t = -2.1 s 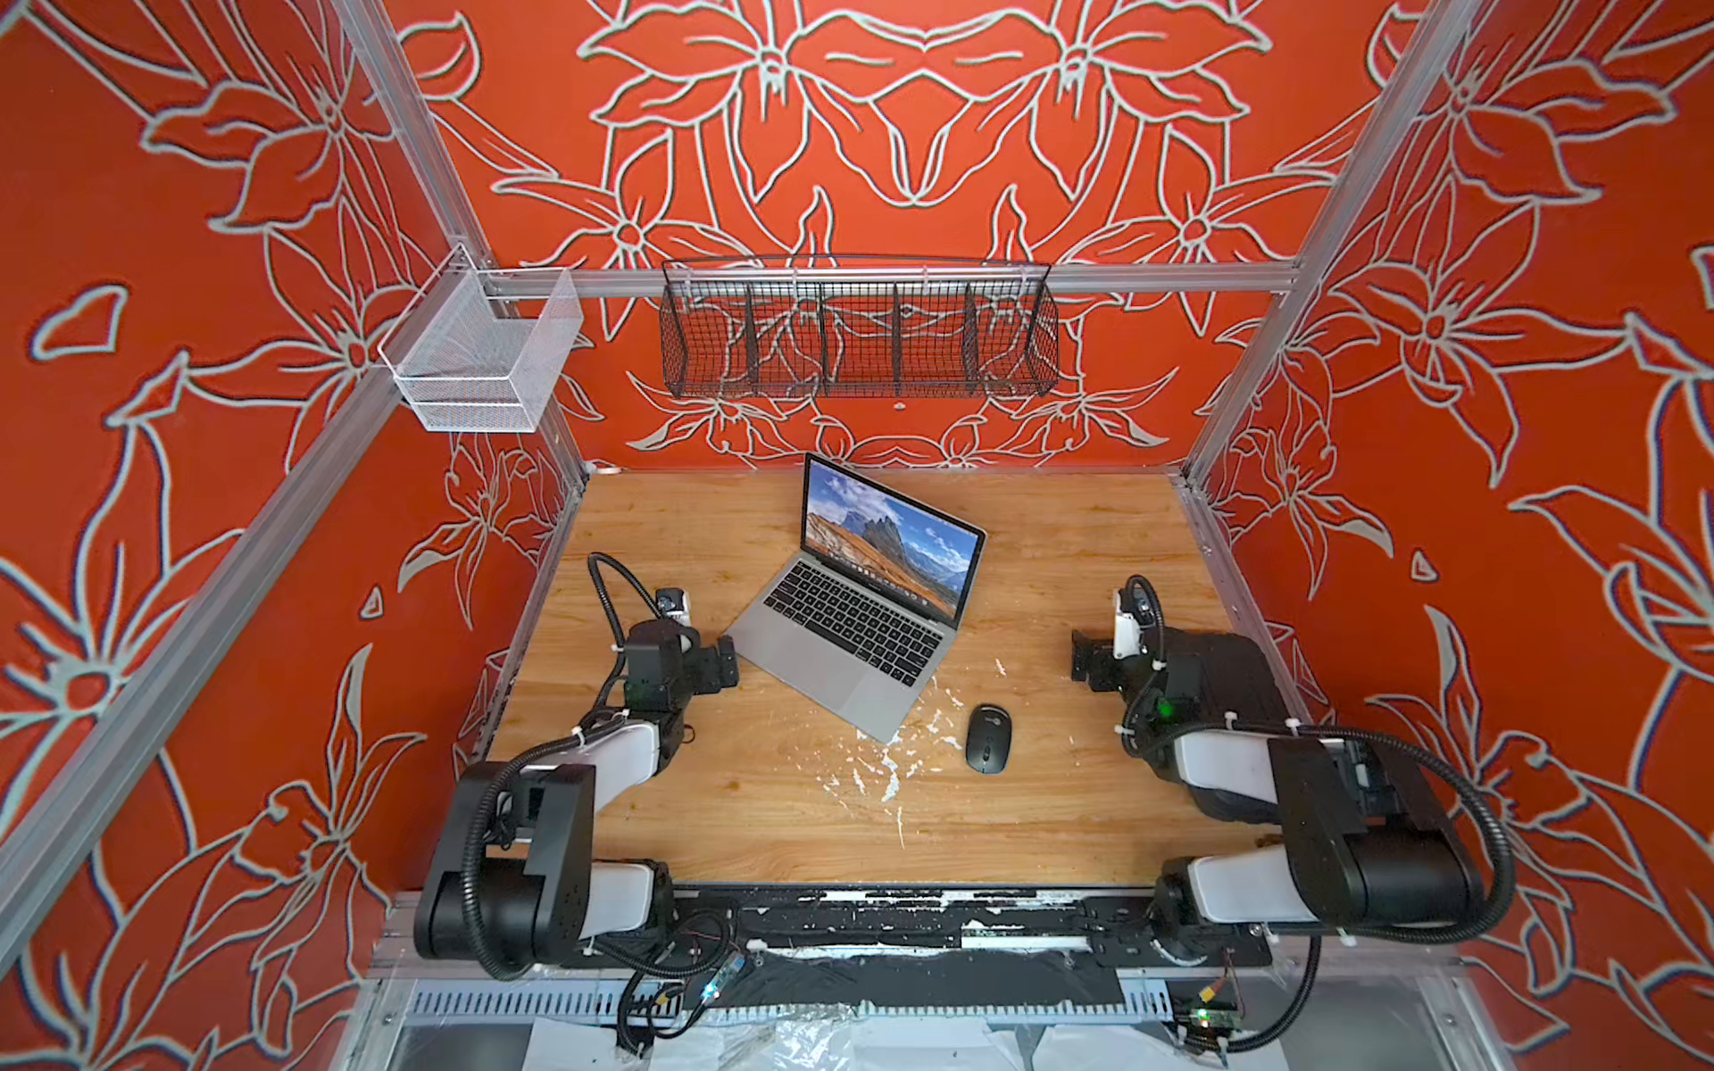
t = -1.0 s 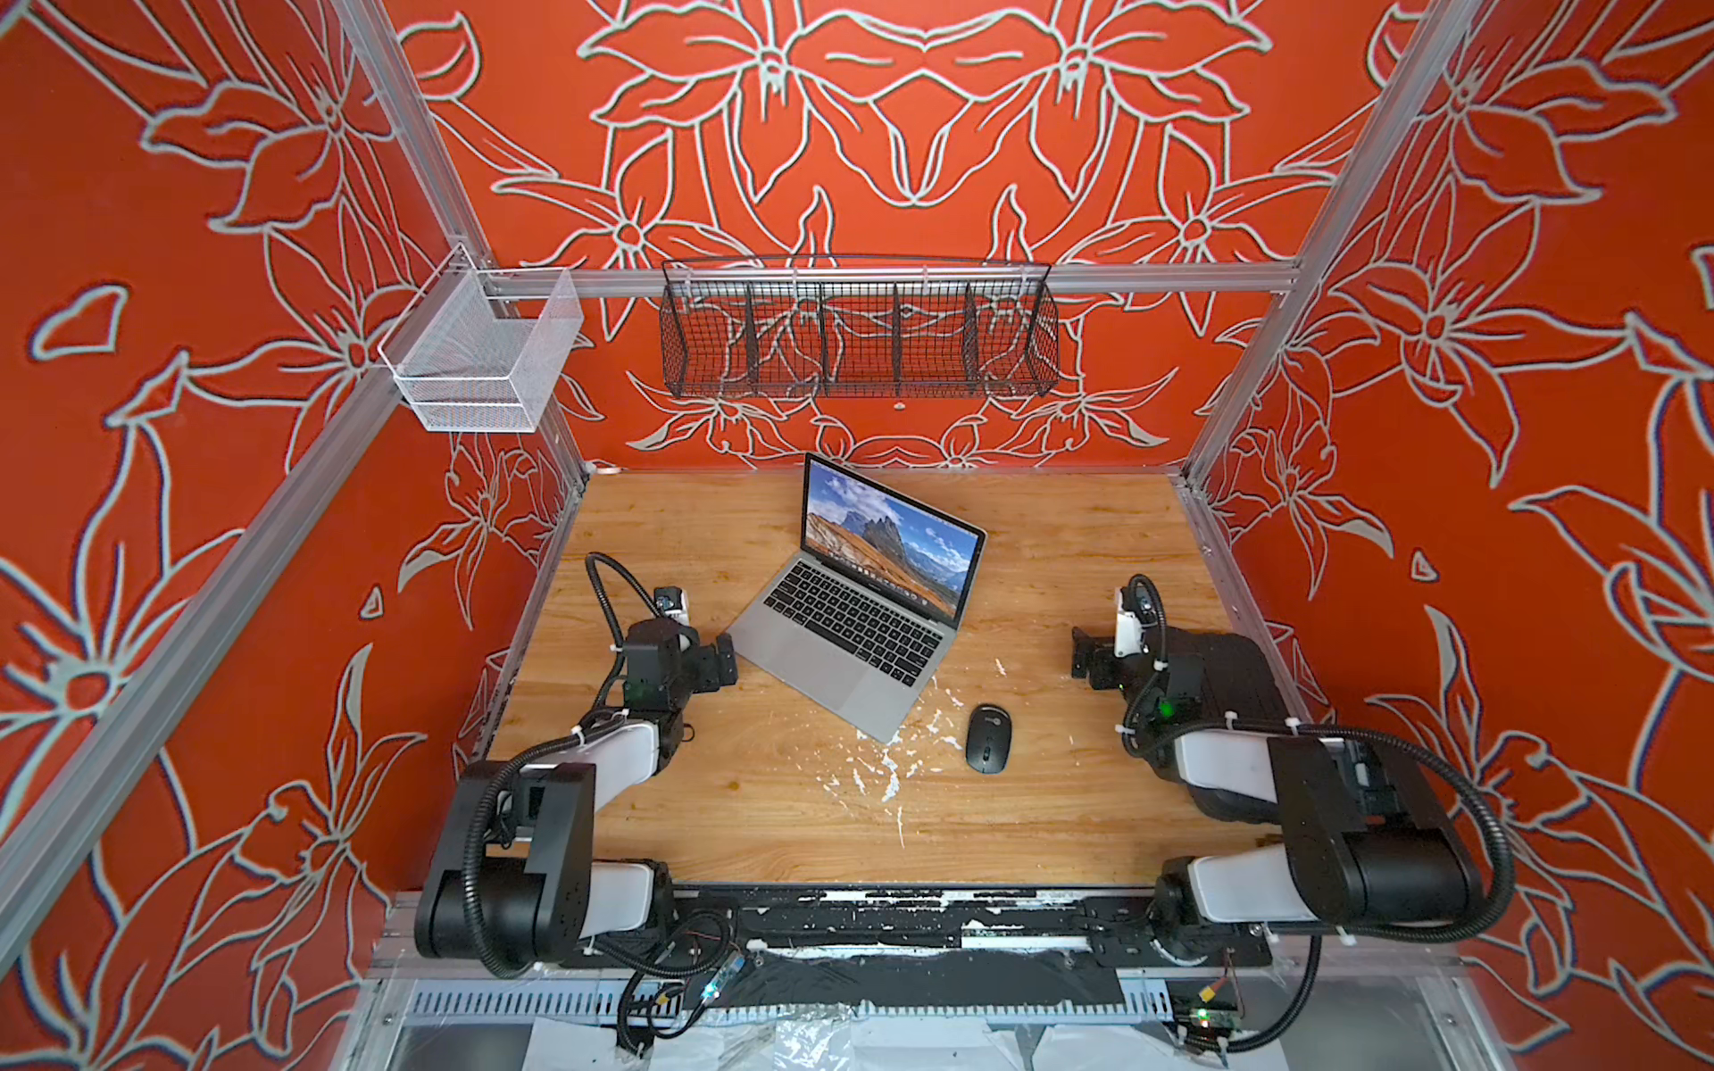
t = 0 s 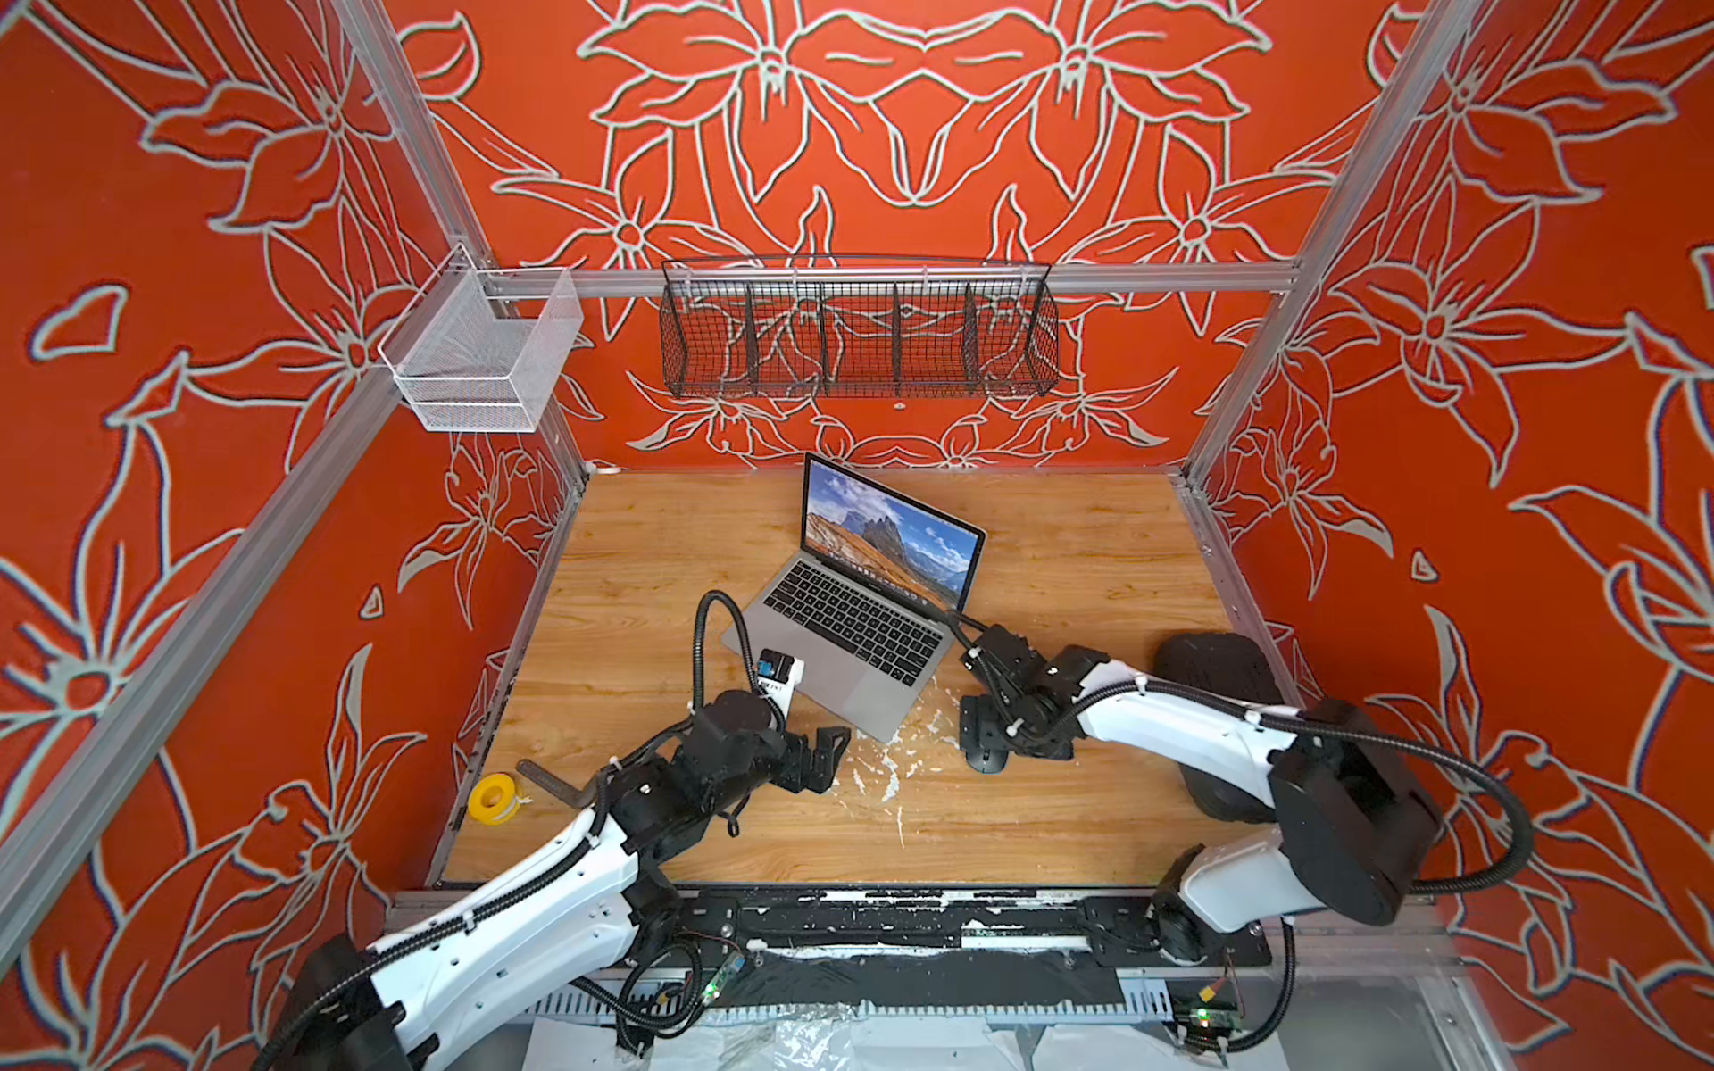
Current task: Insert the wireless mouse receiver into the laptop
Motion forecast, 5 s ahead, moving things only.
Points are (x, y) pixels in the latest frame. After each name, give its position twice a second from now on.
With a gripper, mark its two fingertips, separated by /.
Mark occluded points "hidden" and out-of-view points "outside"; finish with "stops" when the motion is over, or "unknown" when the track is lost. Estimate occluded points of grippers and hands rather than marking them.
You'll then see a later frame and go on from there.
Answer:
black wireless mouse: (988, 739) (963, 726) (937, 712) (918, 688) (903, 657) (904, 659) (923, 681) (940, 706) (940, 726) (919, 726) (919, 709)
left gripper: (849, 731)/(822, 731) (862, 742)/(826, 730) (876, 753)/(829, 729) (894, 735)/(849, 710) (914, 696)/(880, 678) (916, 680)/(893, 666) (935, 697)/(915, 676) (954, 721)/(935, 692) (959, 736)/(937, 710) (910, 750)/(900, 718) (914, 731)/(903, 702)
right gripper: (964, 742)/(1015, 744) (945, 724)/(983, 718) (926, 706)/(950, 691) (909, 679)/(926, 661) (892, 646)/(906, 630) (896, 648)/(909, 632) (920, 683)/(931, 664) (942, 718)/(950, 697) (940, 734)/(945, 712) (921, 734)/(919, 707) (928, 719)/(927, 696)

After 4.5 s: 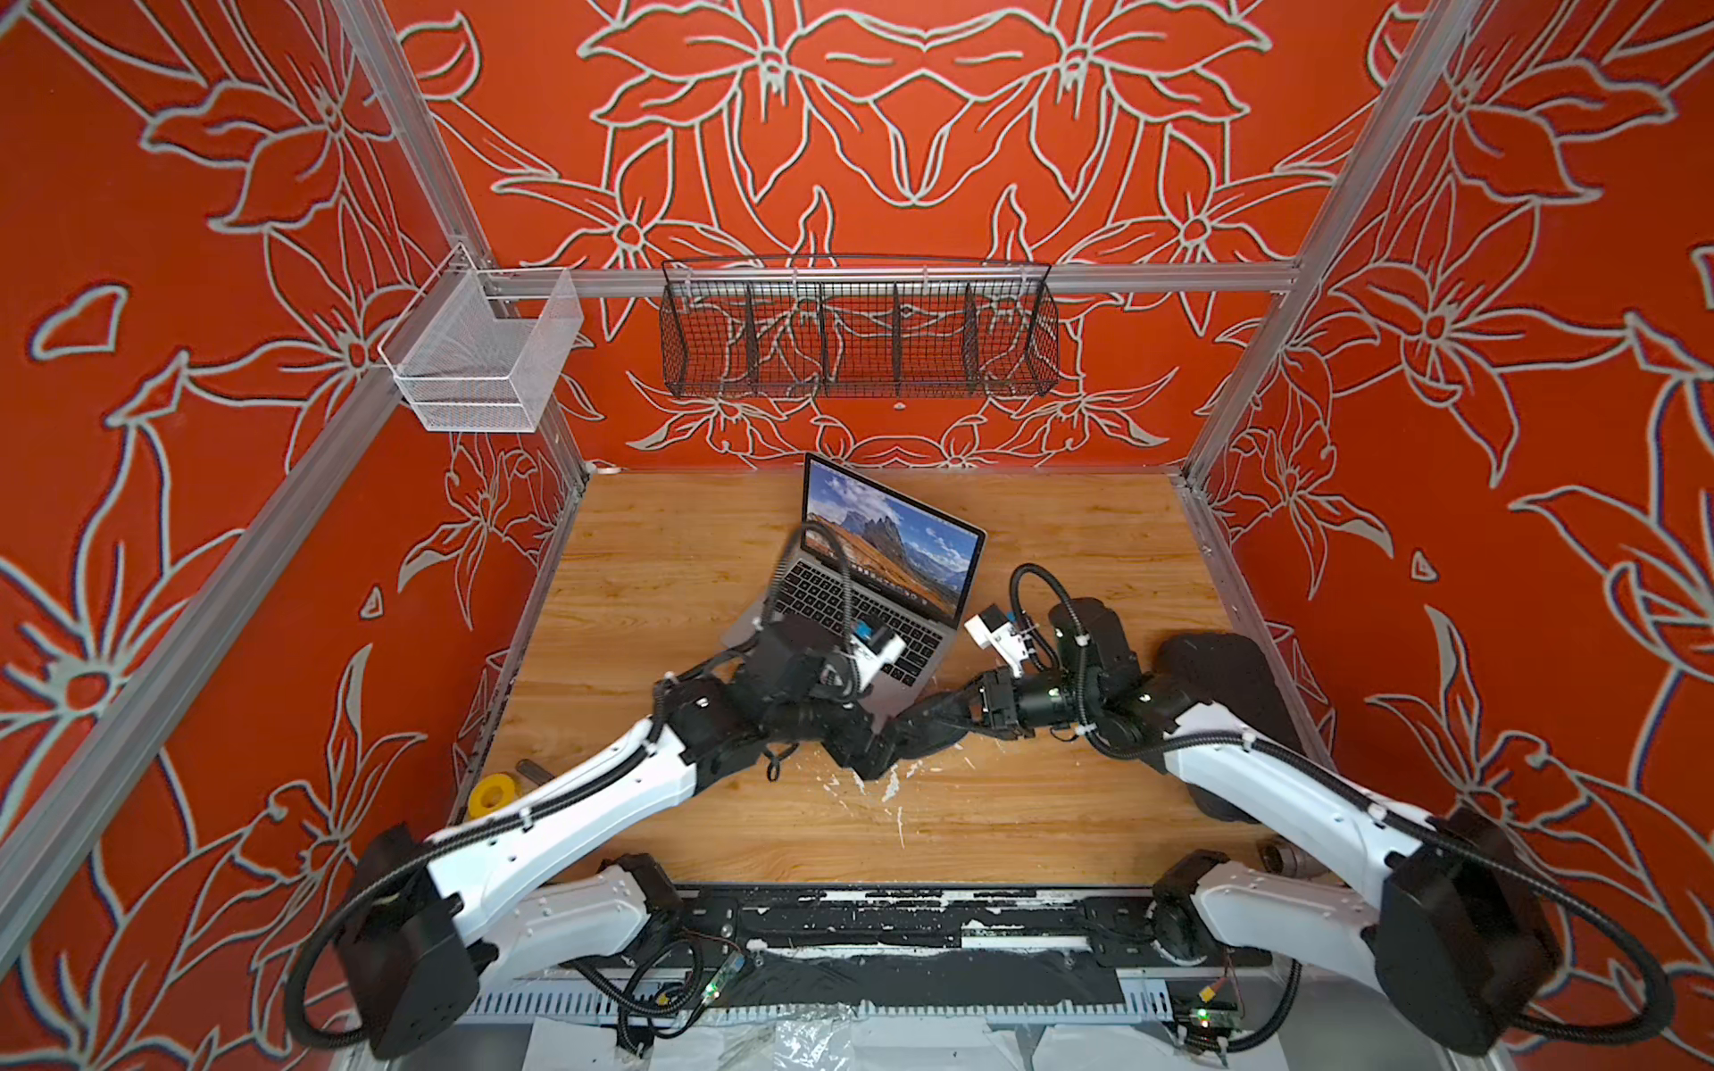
black wireless mouse: (919, 726) (919, 709) (920, 692) (921, 675) (921, 682) (921, 689) (921, 693) (921, 693) (905, 697) (885, 701) (845, 704)
left gripper: (910, 750)/(900, 718) (914, 731)/(903, 702) (918, 712)/(907, 685) (921, 693)/(910, 669) (921, 699)/(910, 676) (921, 704)/(910, 682) (921, 708)/(910, 685) (919, 709)/(910, 683) (904, 714)/(894, 684) (885, 719)/(874, 685) (847, 722)/(836, 688)
right gripper: (921, 734)/(919, 707) (928, 719)/(927, 696) (936, 705)/(935, 685) (943, 691)/(943, 675) (941, 699)/(941, 680) (939, 707)/(939, 685) (938, 712)/(938, 688) (940, 712)/(940, 688) (946, 706)/(951, 675) (954, 698)/(964, 659) (1010, 760)/(1007, 729)

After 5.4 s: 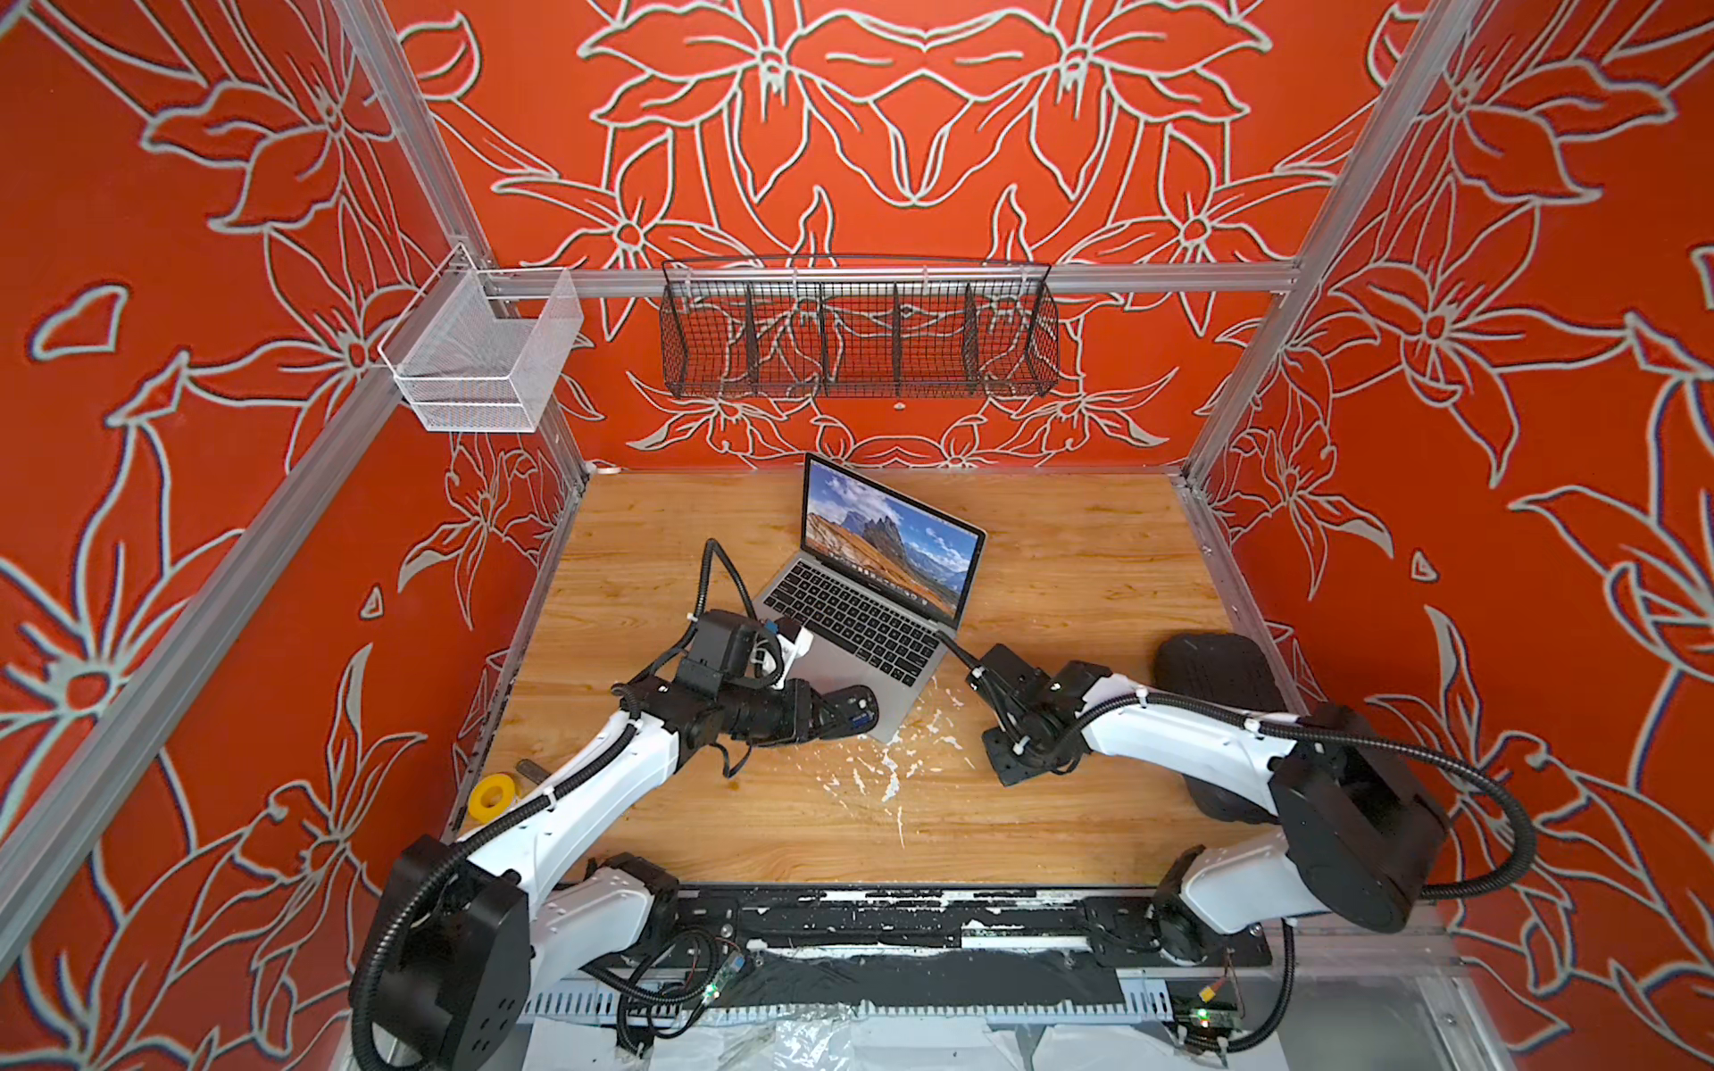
black wireless mouse: (841, 712) (881, 723) (897, 742) (897, 714) (897, 686) (895, 683) (892, 685) (871, 697) stops
left gripper: (841, 731)/(836, 693) (876, 742)/(881, 704) (884, 760)/(895, 723) (891, 733)/(893, 698) (899, 705)/(892, 673) (902, 695)/(890, 667) (903, 689)/(889, 664) (872, 709)/(868, 673) stops
right gripper: (1004, 782)/(994, 750) (921, 744)/(924, 736) (919, 736)/(921, 728) (919, 712)/(921, 703) (919, 689)/(921, 678) (916, 683)/(919, 672) (911, 685)/(914, 674) (920, 683)/(923, 677) (904, 685)/(907, 677) (894, 683)/(897, 675) (886, 679)/(889, 671)

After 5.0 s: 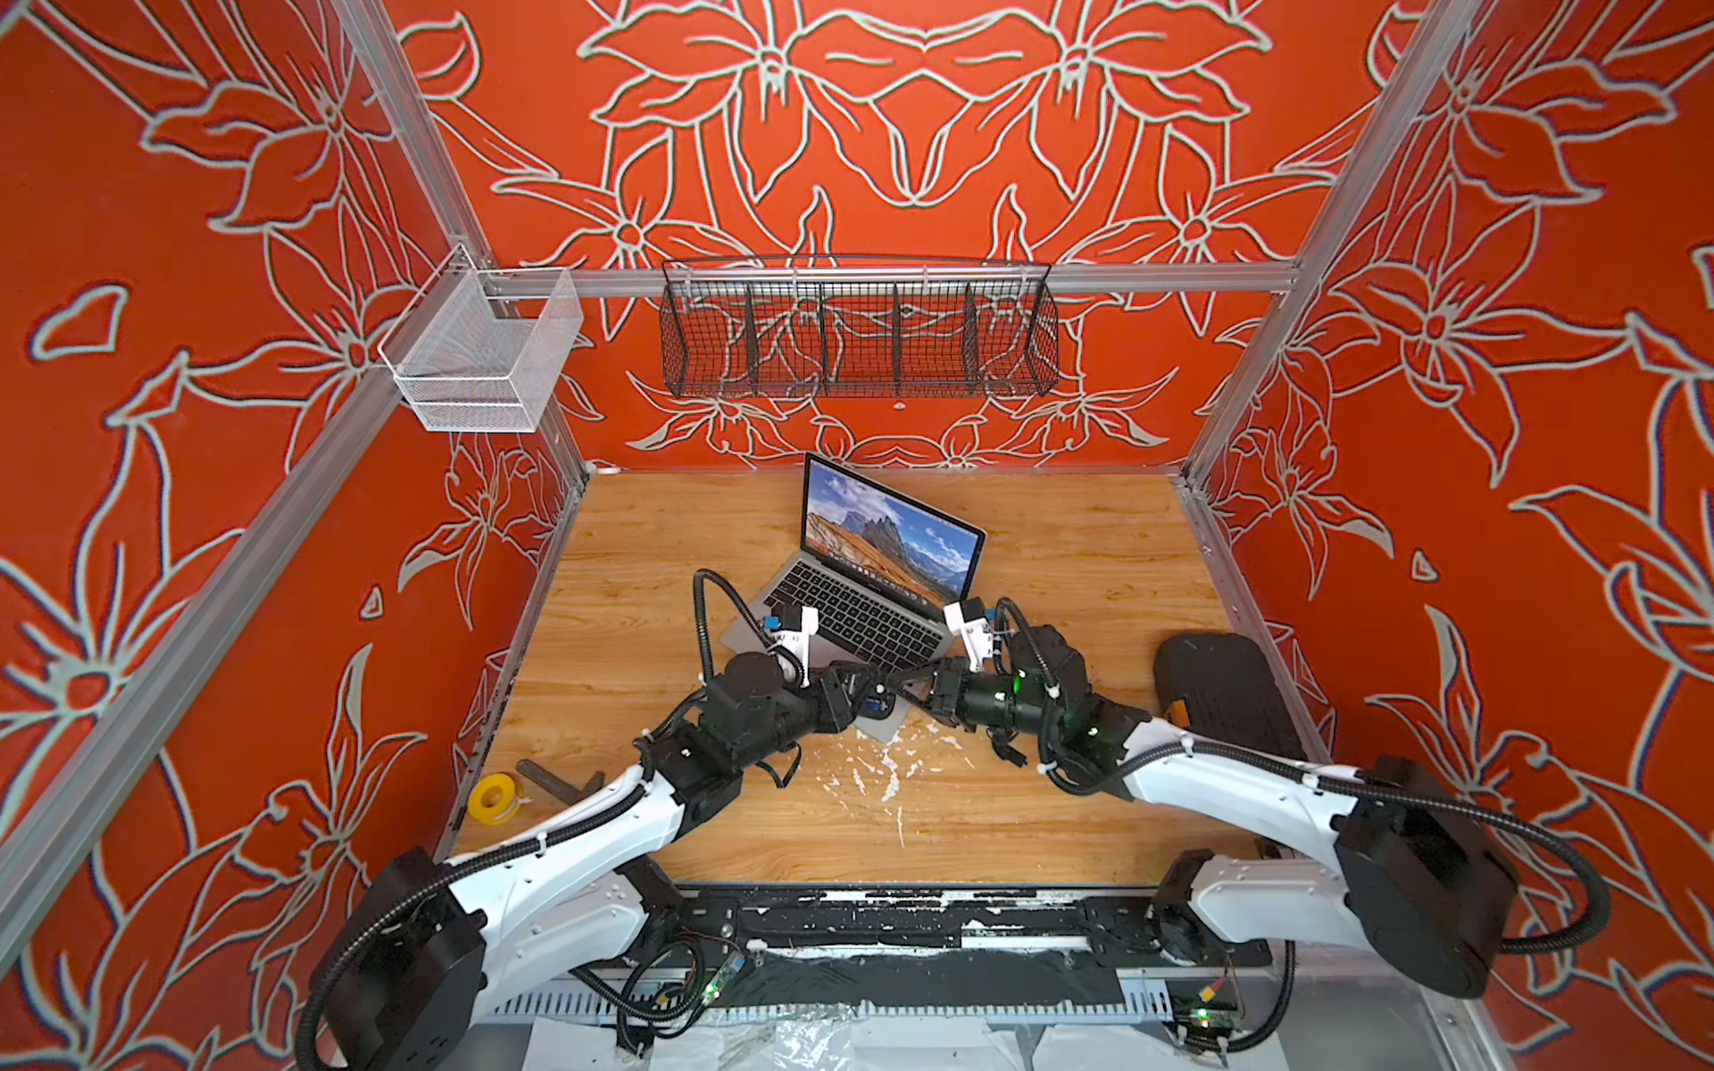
left gripper: (865, 704)/(860, 667) (856, 695)/(850, 657) (855, 688)/(844, 650) (858, 686)/(847, 649) (859, 695)/(852, 658) (856, 728)/(856, 689) (857, 739)/(860, 696) (860, 734)/(860, 693) stops

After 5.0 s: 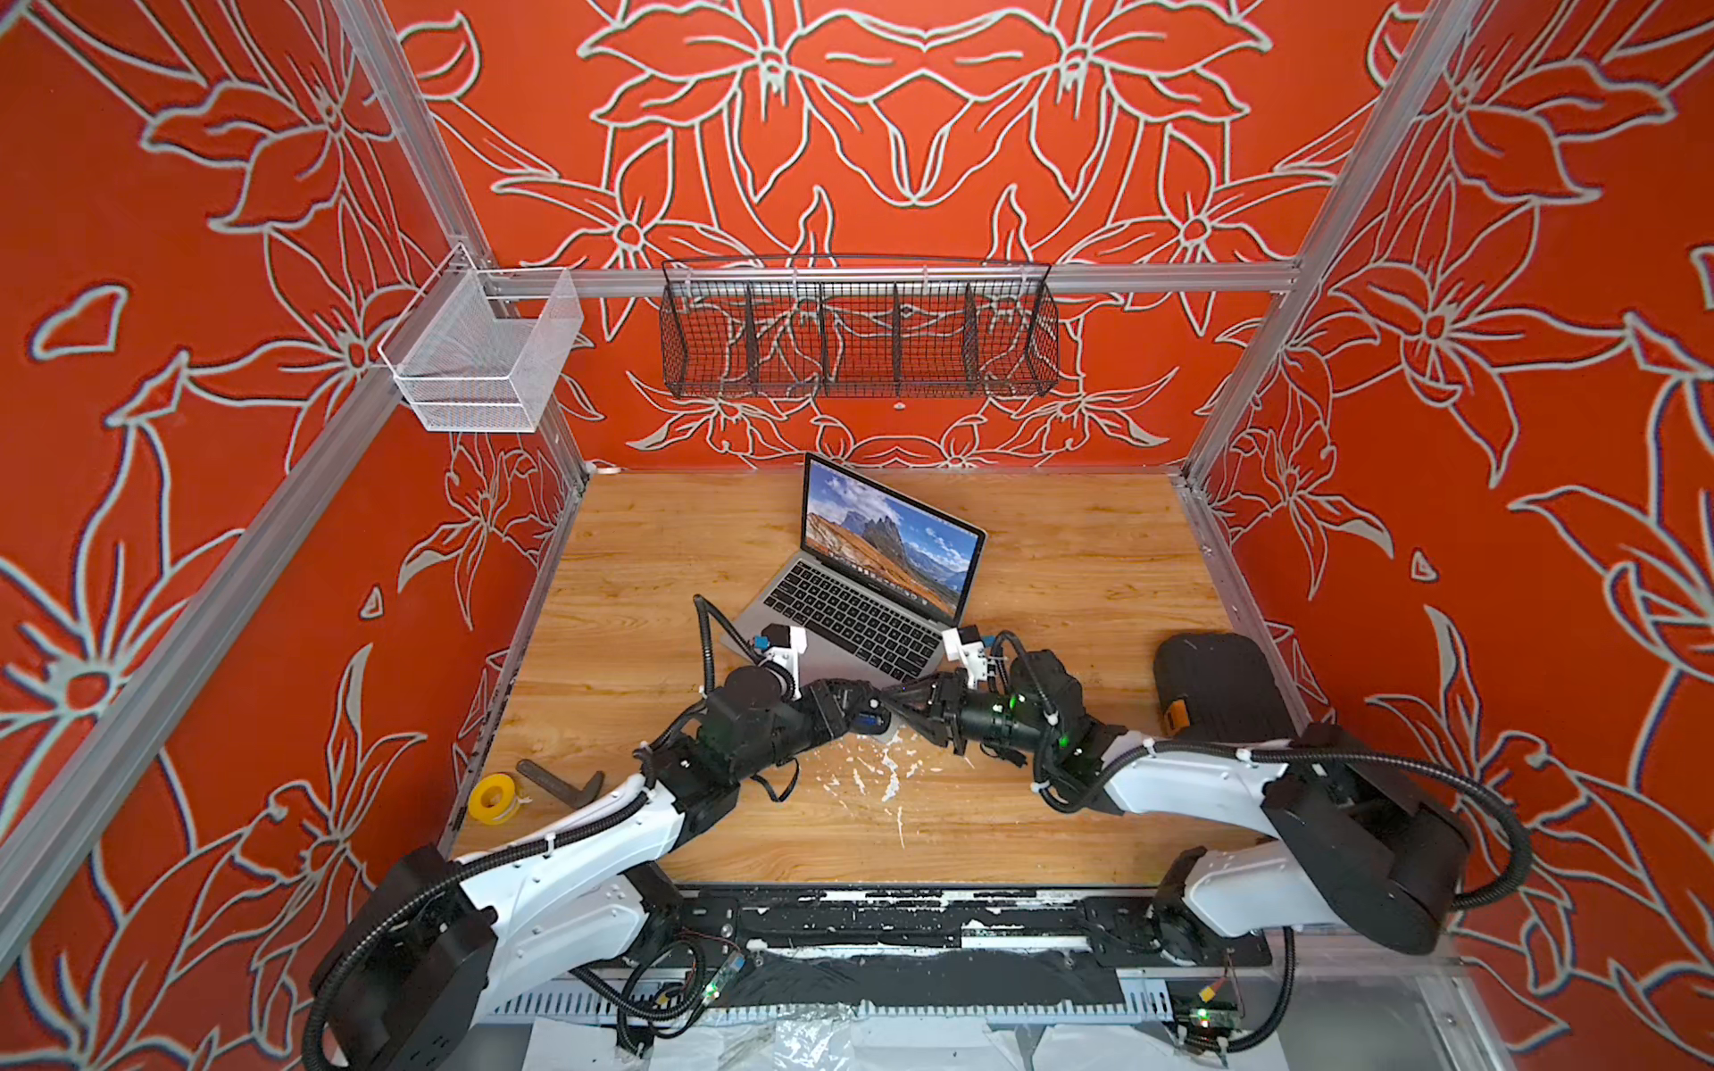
black wireless mouse: (860, 707) (860, 691) (860, 680) (860, 680) (861, 689) (861, 713) (857, 742) (865, 782) (849, 752) stops
left gripper: (860, 723)/(854, 683) (860, 707)/(851, 667) (860, 696)/(849, 656) (860, 696)/(849, 656) (860, 706)/(852, 665) (855, 731)/(859, 690) (844, 758)/(862, 723) (849, 793)/(873, 766) (841, 768)/(852, 731) stops
right gripper: (876, 696)/(878, 688) (879, 677)/(882, 669) (881, 664)/(884, 656) (881, 664)/(884, 656) (878, 662)/(882, 653) (883, 669)/(888, 659) (908, 693)/(913, 688) (916, 785)/(919, 776) (889, 744)/(892, 736) (880, 740)/(883, 732) (870, 734)/(873, 726)

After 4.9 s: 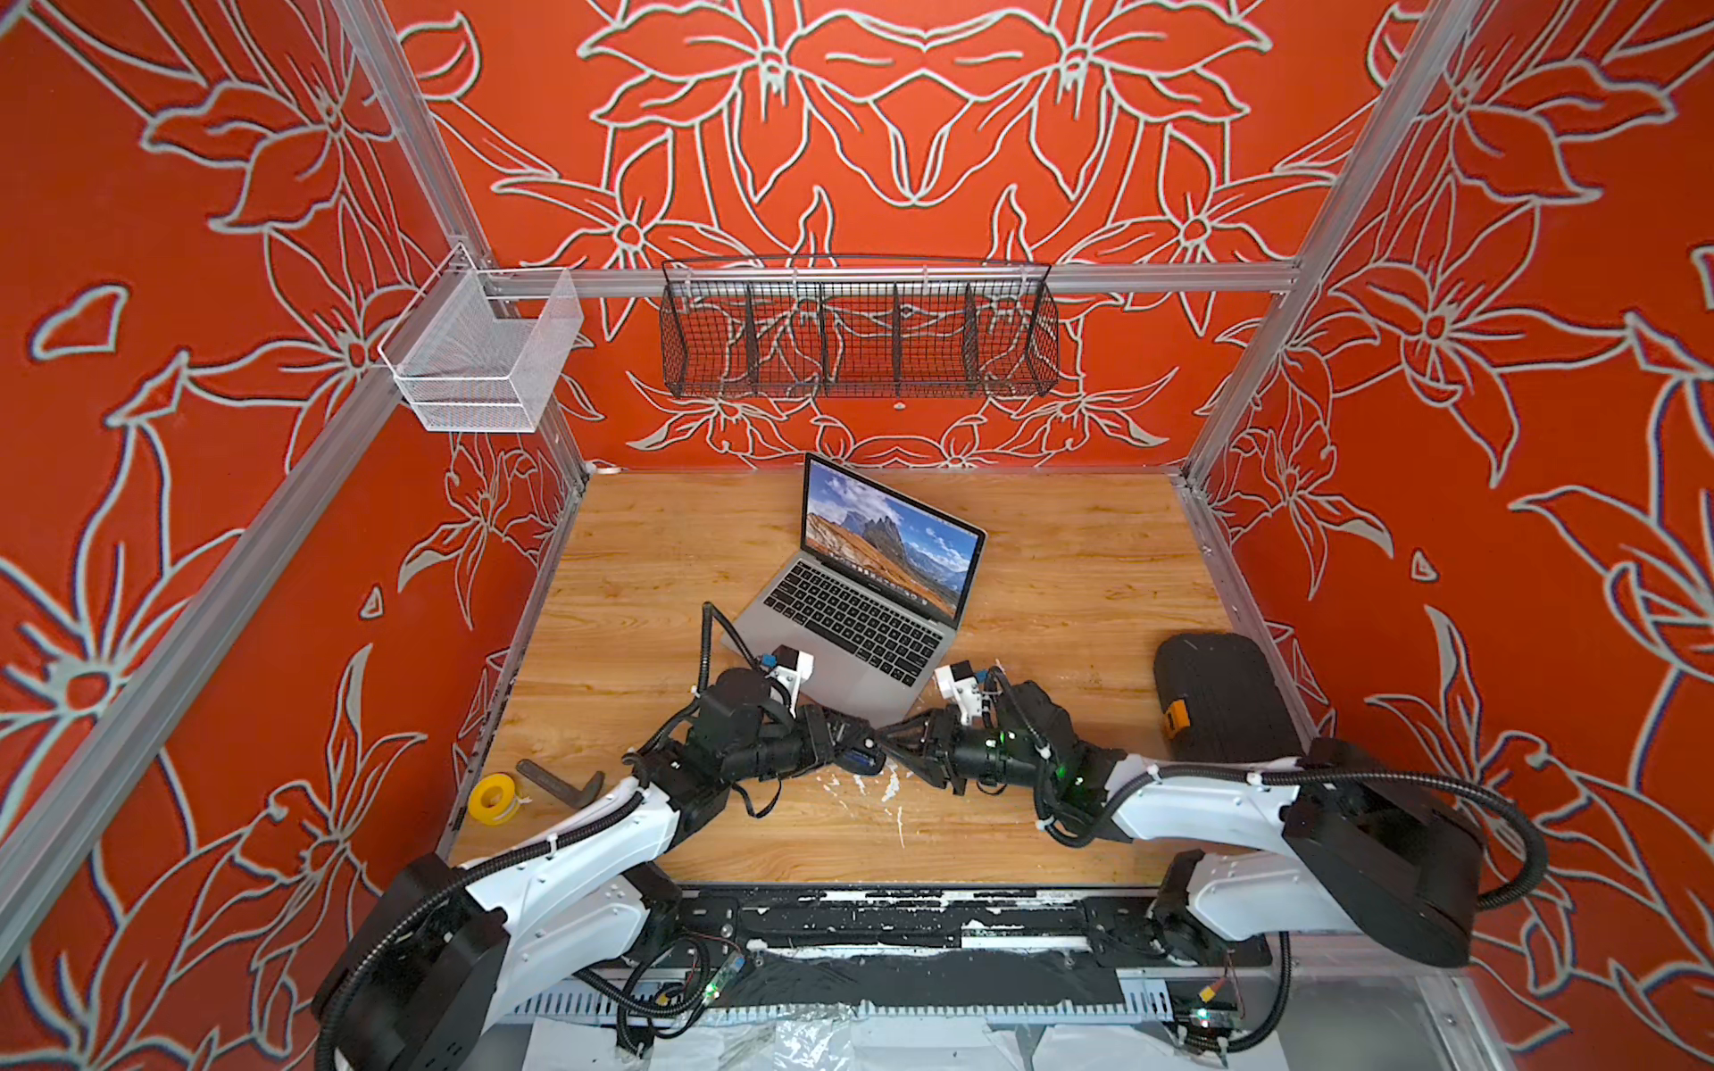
black wireless mouse: (852, 744) (841, 734) (846, 718) (854, 707) (854, 739) (864, 765) (864, 792) (856, 805) (854, 790) stops
left gripper: (844, 760)/(854, 723) (836, 750)/(841, 712) (841, 734)/(844, 696) (849, 726)/(849, 685) (845, 756)/(855, 718) (850, 780)/(868, 745) (846, 802)/(872, 776) (838, 812)/(866, 790) (838, 801)/(862, 771) stops
right gripper: (873, 736)/(876, 728) (860, 723)/(862, 715) (865, 704)/(868, 696) (873, 693)/(876, 685) (867, 674)/(872, 666) (895, 708)/(899, 702) (911, 772)/(913, 766) (896, 803)/(899, 794) (873, 787)/(876, 779) stops

